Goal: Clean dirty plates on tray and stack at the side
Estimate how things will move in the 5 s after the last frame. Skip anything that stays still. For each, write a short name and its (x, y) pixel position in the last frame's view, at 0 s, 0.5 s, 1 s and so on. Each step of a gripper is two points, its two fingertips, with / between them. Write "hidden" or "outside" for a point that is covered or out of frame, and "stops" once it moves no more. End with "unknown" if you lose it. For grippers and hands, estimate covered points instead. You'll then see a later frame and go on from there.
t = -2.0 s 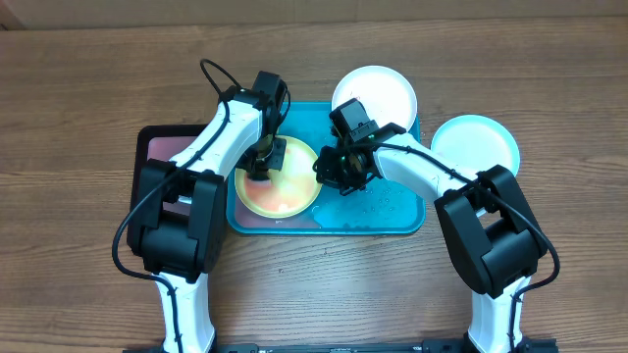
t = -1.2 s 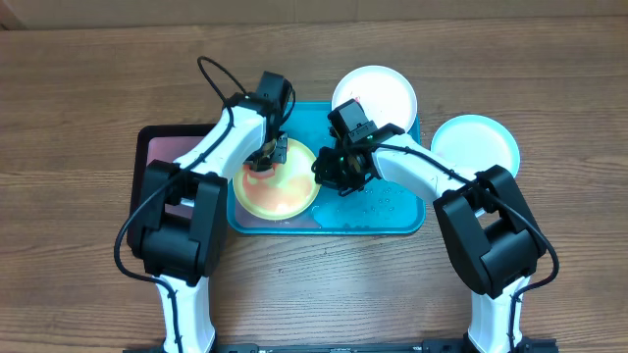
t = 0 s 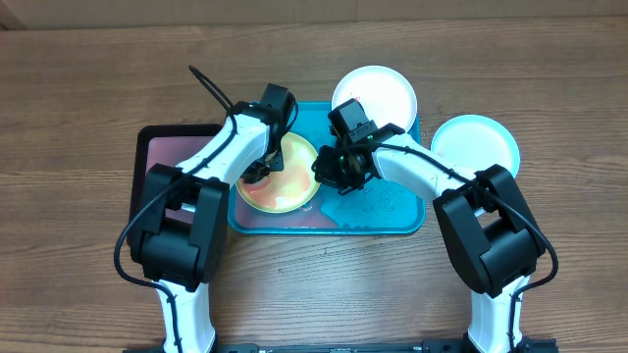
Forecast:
yellow plate: (278, 172) (290, 172) (303, 172) (316, 173) (333, 149) (350, 126) (364, 105) (359, 101) (359, 101) (359, 101) (372, 113)
green and pink sponge: (256, 176) (260, 166) (263, 155) (267, 144) stops
robot's left gripper: (250, 171)/(250, 171) (298, 176)/(298, 176) (263, 114)/(263, 114) (267, 134)/(267, 134) stops
robot's right gripper: (323, 179)/(323, 179) (325, 180)/(325, 181) (325, 183)/(325, 183) (362, 174)/(362, 174) (397, 164)/(397, 164) (405, 144)/(405, 144) (412, 132)/(412, 132) (405, 129)/(405, 129) (406, 129)/(406, 129) (406, 129)/(406, 129) (416, 140)/(416, 140)

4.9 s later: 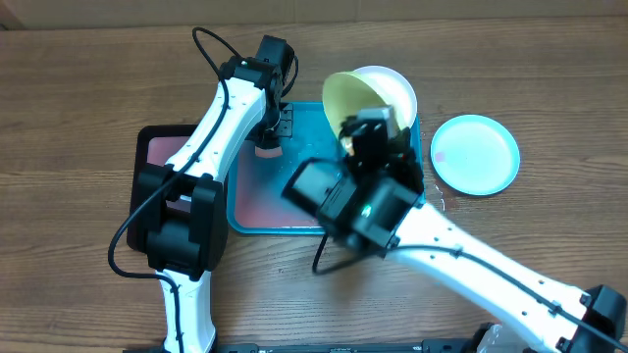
yellow plate: (362, 110) (411, 125) (498, 138) (476, 154) stops
white plate: (374, 106) (374, 106) (374, 106) (374, 106) (374, 106) (375, 107) (347, 157) (341, 171) (341, 171) (327, 162) (312, 154)
green and pink sponge: (269, 145) (269, 145) (269, 144) (270, 143) (270, 143) (270, 143) (269, 144) (269, 144) (270, 143) (276, 148) (282, 153)
robot's left gripper: (269, 136)/(269, 136) (269, 136)/(269, 136) (269, 134)/(269, 134) (270, 133)/(270, 133) (270, 133)/(270, 133) (269, 133)/(270, 133) (269, 134)/(269, 134) (269, 134)/(270, 134) (270, 133)/(270, 133) (273, 133)/(274, 133) (283, 146)/(283, 146)
robot's right gripper: (409, 136)/(409, 136) (464, 140)/(464, 140) (537, 166)/(537, 166) (491, 157)/(517, 175) (427, 120)/(438, 128) (407, 136)/(415, 141) (385, 176)/(386, 176) (368, 173)/(394, 172) (379, 167)/(387, 165) (370, 168)/(370, 168) (355, 168)/(355, 168)

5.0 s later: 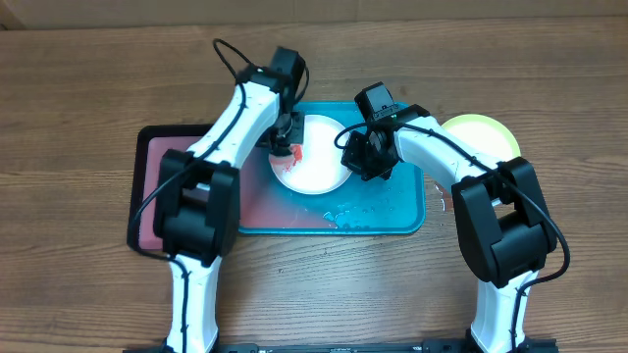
white plate: (312, 154) (312, 153) (314, 151) (309, 159) (308, 166) (309, 163) (309, 155) (317, 143) (306, 158) (303, 168) (298, 167)
green and pink sponge: (282, 153) (288, 153) (306, 142) (292, 147) (304, 167) (309, 174) (292, 161) (293, 144) (308, 148) (325, 164) (298, 150)
robot's left gripper: (283, 146)/(283, 146) (301, 162)/(301, 162) (319, 149)/(319, 149) (287, 139)/(288, 139) (305, 172)/(305, 172) (311, 174)/(311, 174) (277, 160)/(277, 160) (297, 136)/(297, 136) (319, 142)/(319, 142) (333, 164)/(333, 164) (303, 147)/(303, 147)
robot's right gripper: (355, 168)/(355, 168) (355, 169)/(355, 169) (356, 167)/(356, 167) (354, 168)/(354, 168) (353, 171)/(353, 171) (353, 170)/(353, 170) (352, 170)/(353, 170) (357, 166)/(357, 166) (348, 173)/(348, 173) (344, 178)/(344, 178) (343, 177)/(343, 177)

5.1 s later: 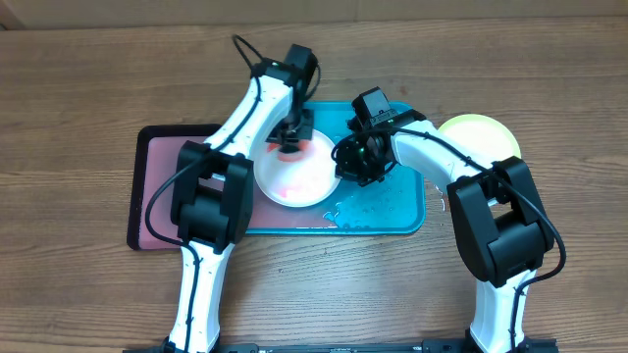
white plate: (297, 167) (296, 168) (300, 154) (326, 146) (359, 140) (369, 132) (378, 123) (407, 123) (464, 130) (474, 149) (474, 153)
green and pink sponge: (290, 146) (290, 160) (287, 150) (275, 143) (265, 138) (268, 139) (271, 140) (273, 140) (273, 140) (267, 136) (233, 144)
robot's left gripper: (286, 141)/(286, 141) (288, 160)/(288, 160) (296, 146)/(297, 146) (259, 127)/(259, 127) (264, 130)/(265, 130) (271, 131)/(271, 131) (271, 131)/(272, 131) (271, 131)/(272, 131) (271, 131)/(272, 131) (268, 131)/(268, 131) (228, 123)/(229, 123)
robot's right gripper: (341, 175)/(341, 175) (339, 174)/(339, 174) (346, 161)/(346, 161) (365, 170)/(365, 170) (407, 149)/(407, 149) (420, 152)/(420, 152) (421, 139)/(421, 139) (433, 148)/(433, 148) (504, 151)/(504, 151) (501, 169)/(521, 186) (470, 139)/(507, 164)

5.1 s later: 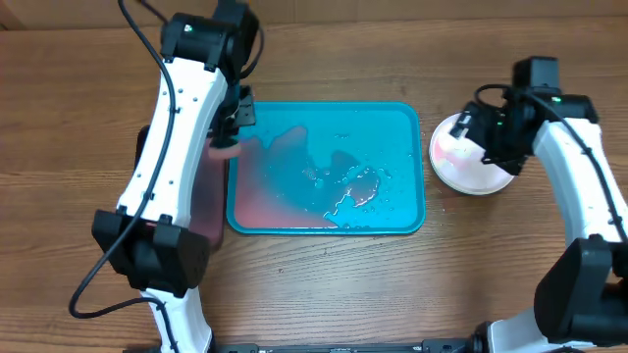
green and pink sponge: (225, 146) (217, 165) hidden (194, 204) (193, 200) hidden hidden hidden hidden hidden hidden
robot's left gripper: (220, 135)/(221, 135) (207, 159)/(207, 158) (191, 188)/(192, 188) (180, 203)/(195, 194) (187, 177)/(205, 171) (192, 173)/(242, 160) stops
robot's right gripper: (454, 133)/(494, 157) (423, 129)/(466, 147) (423, 130)/(466, 148) (423, 134)/(466, 152) (424, 132)/(469, 147) (466, 98)/(530, 107) (488, 122)/(560, 130) (482, 87)/(554, 84) (457, 175)/(517, 167) (445, 202)/(498, 195) (444, 203)/(497, 196)

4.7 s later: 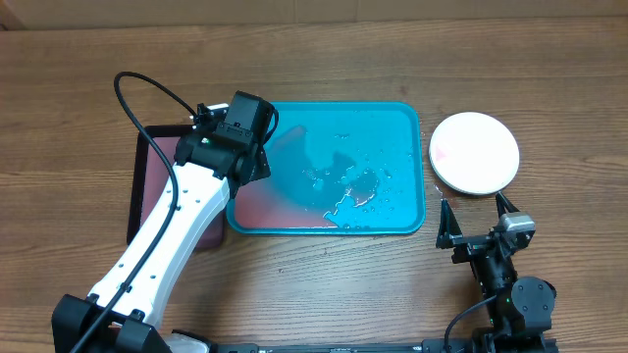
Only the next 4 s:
robot's left gripper: (192, 173)/(243, 161) (192, 173)/(243, 161) (192, 173)/(243, 161) (165, 141)/(221, 122) (189, 176)/(245, 194) (188, 200)/(242, 213) stops

